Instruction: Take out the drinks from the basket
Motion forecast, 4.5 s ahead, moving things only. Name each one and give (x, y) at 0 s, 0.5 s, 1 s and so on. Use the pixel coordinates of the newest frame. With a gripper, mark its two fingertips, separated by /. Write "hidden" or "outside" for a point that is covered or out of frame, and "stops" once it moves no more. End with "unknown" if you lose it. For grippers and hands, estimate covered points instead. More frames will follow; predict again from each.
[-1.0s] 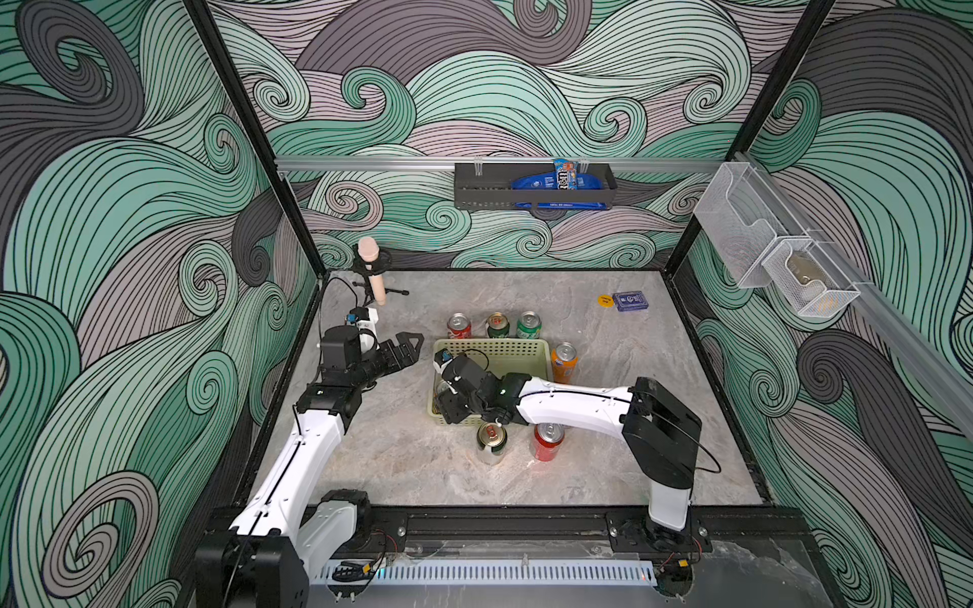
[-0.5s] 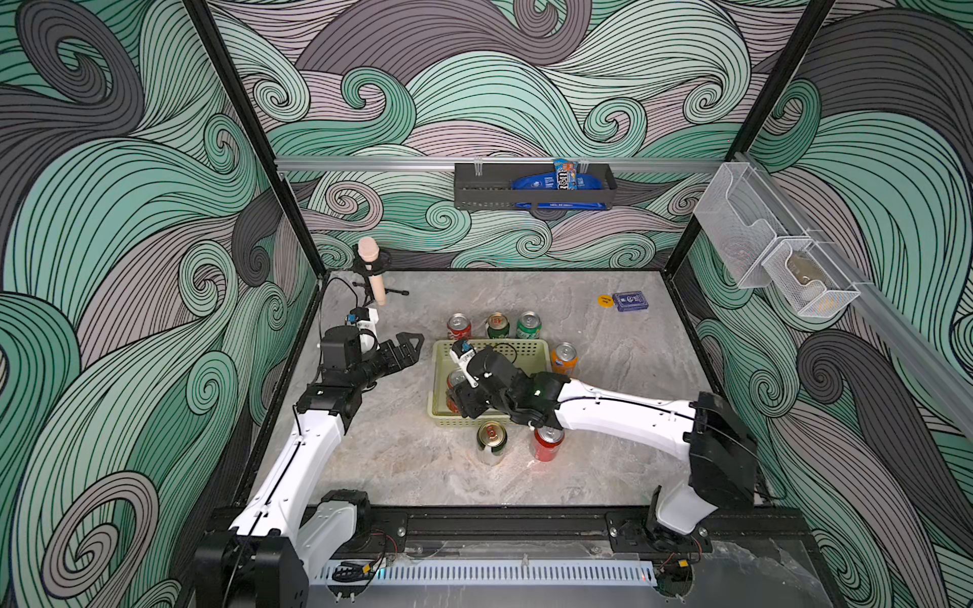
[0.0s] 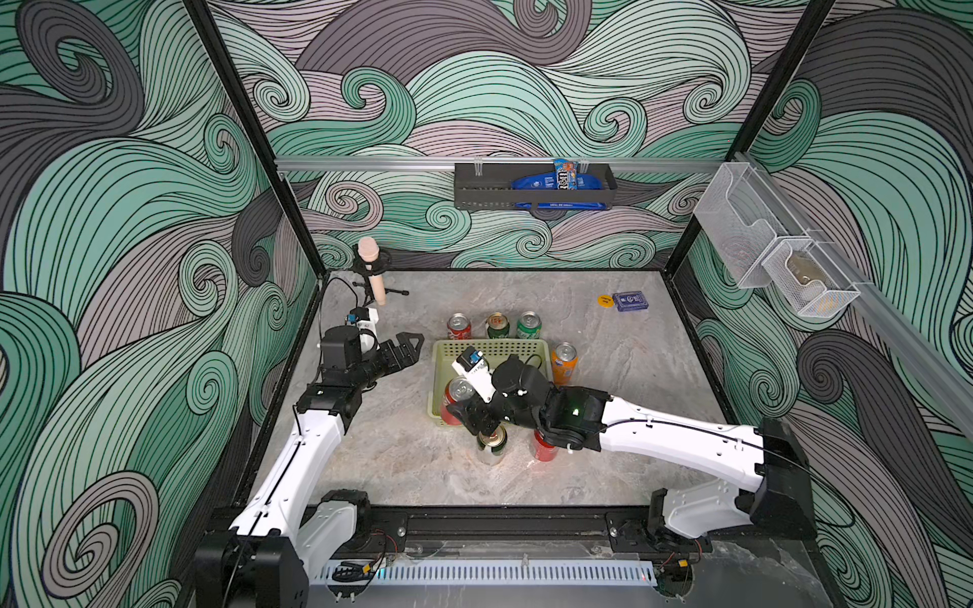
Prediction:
red soda can: (458, 401) (447, 428) (440, 447) stops
robot's left gripper: (393, 349)/(422, 337) (393, 349)/(422, 337) (393, 349)/(422, 337) (392, 348)/(421, 337) (389, 347)/(418, 335) (352, 343)/(385, 324) (347, 369)/(381, 351) (334, 358)/(372, 341) (349, 354)/(387, 345) (349, 351)/(388, 342)
robot's right gripper: (449, 407)/(469, 385) (436, 446)/(454, 420) (431, 458)/(448, 432) (431, 458)/(448, 432) (424, 462)/(449, 425) (457, 357)/(496, 332) (628, 335)/(671, 346) (637, 352)/(678, 364) (626, 343)/(667, 351) (624, 341)/(664, 348)

